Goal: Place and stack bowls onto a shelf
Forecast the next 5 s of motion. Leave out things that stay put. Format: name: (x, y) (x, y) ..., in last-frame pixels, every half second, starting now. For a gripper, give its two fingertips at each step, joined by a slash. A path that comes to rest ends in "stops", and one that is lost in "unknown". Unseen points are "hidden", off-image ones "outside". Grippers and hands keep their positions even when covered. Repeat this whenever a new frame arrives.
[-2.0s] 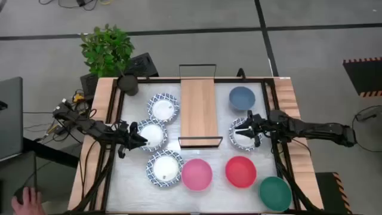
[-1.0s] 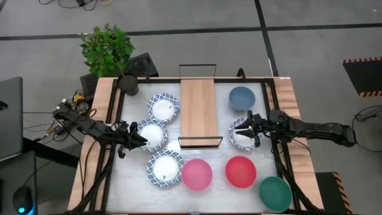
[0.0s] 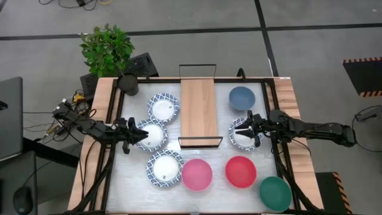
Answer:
robot's left gripper: (148, 134)/(148, 136) (147, 123)/(147, 125) (142, 117)/(142, 122) (138, 104)/(140, 110) (134, 89)/(140, 95) (139, 85)/(146, 89) (144, 92)/(150, 95) (149, 98)/(154, 102) (151, 100)/(154, 103) (152, 103)/(153, 103) (154, 98)/(154, 98)

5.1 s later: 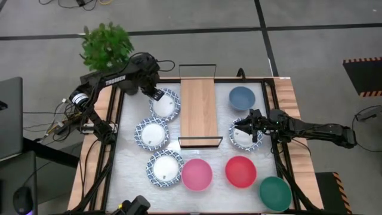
blue patterned paper bowl: (164, 105) (166, 98) (168, 92) (174, 89) (188, 87) (197, 85) (199, 88) (198, 87) (198, 91) stops
robot's left gripper: (155, 97)/(155, 97) (155, 95)/(155, 95) (155, 86)/(155, 86) (158, 81)/(158, 81) (176, 83)/(176, 83) (184, 83)/(185, 83) (187, 87)/(187, 87) (186, 85)/(186, 85) (185, 86)/(187, 86) (181, 88)/(187, 90) (169, 101)/(171, 107)

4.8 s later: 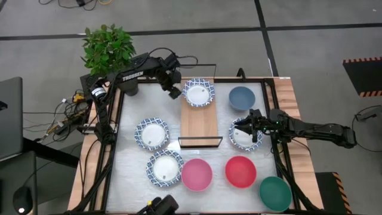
blue patterned paper bowl: (152, 134) (152, 134) (152, 134) (152, 134) (152, 134) (153, 131) (155, 128) (158, 125) (162, 115) (180, 90) (191, 86)
robot's left gripper: (173, 93)/(178, 98) (169, 106)/(170, 113) (155, 108)/(158, 115) (145, 110)/(150, 116) (147, 116)/(150, 122) (147, 119)/(149, 122) (148, 120)/(148, 120) (151, 115)/(151, 115) (151, 106)/(151, 106) (170, 79)/(170, 79) (181, 75)/(181, 75)

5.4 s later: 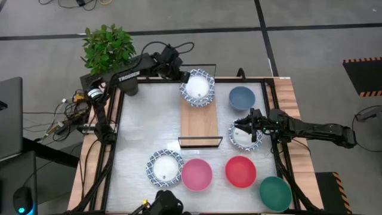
robot's left gripper: (186, 80)/(186, 80) (186, 80)/(186, 80) (187, 83)/(187, 83) (187, 83)/(190, 84) (188, 81)/(192, 83) (182, 84)/(186, 86) (183, 88)/(187, 91) (178, 77)/(181, 81) (177, 77)/(180, 82) (175, 80)/(178, 85) (175, 81)/(178, 86)
robot's right gripper: (235, 126)/(235, 123) (235, 126)/(235, 123) (235, 126)/(235, 123) (235, 126)/(235, 123) (235, 126)/(235, 123) (235, 125)/(235, 122) (240, 114)/(242, 112) (254, 117)/(258, 116) (247, 122)/(251, 119) (249, 126)/(254, 122) (251, 124)/(252, 124)

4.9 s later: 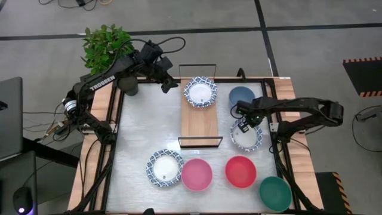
blue patterned paper bowl: (246, 135) (241, 126) (234, 101) (221, 85) (213, 81) (207, 81) (201, 80) (199, 82) (200, 87) (201, 88) (201, 90)
robot's left gripper: (175, 81)/(178, 86) (180, 89)/(181, 95) (190, 80)/(193, 86) (194, 73)/(197, 79) (198, 77)/(201, 82) (197, 77)/(199, 80) (192, 76)/(192, 76) (186, 75)/(186, 75) (189, 81)/(189, 81) (188, 80)/(191, 82) (183, 81)/(189, 84)
robot's right gripper: (251, 125)/(252, 124) (248, 115)/(249, 115) (245, 91)/(246, 91) (233, 74)/(234, 74) (222, 73)/(223, 73) (221, 74)/(222, 73) (219, 77)/(223, 75) (218, 78)/(225, 74) (220, 81)/(227, 77) stops

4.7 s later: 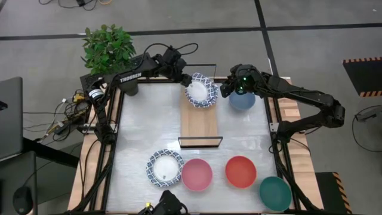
robot's left gripper: (188, 80)/(192, 82) (179, 81)/(185, 85) (178, 80)/(183, 84) (176, 86)/(180, 91) (182, 90)/(184, 97) (181, 90)/(184, 95) (178, 89)/(182, 94) (178, 91)/(182, 95) (167, 108)/(169, 113) (158, 134)/(159, 140) (157, 142)/(159, 149)
robot's right gripper: (220, 82)/(227, 77) (220, 82)/(227, 78) (221, 83)/(228, 79) (221, 85)/(228, 81) (217, 88)/(223, 83) (213, 91)/(219, 86) (211, 88)/(217, 84) (211, 89)/(217, 84) stops

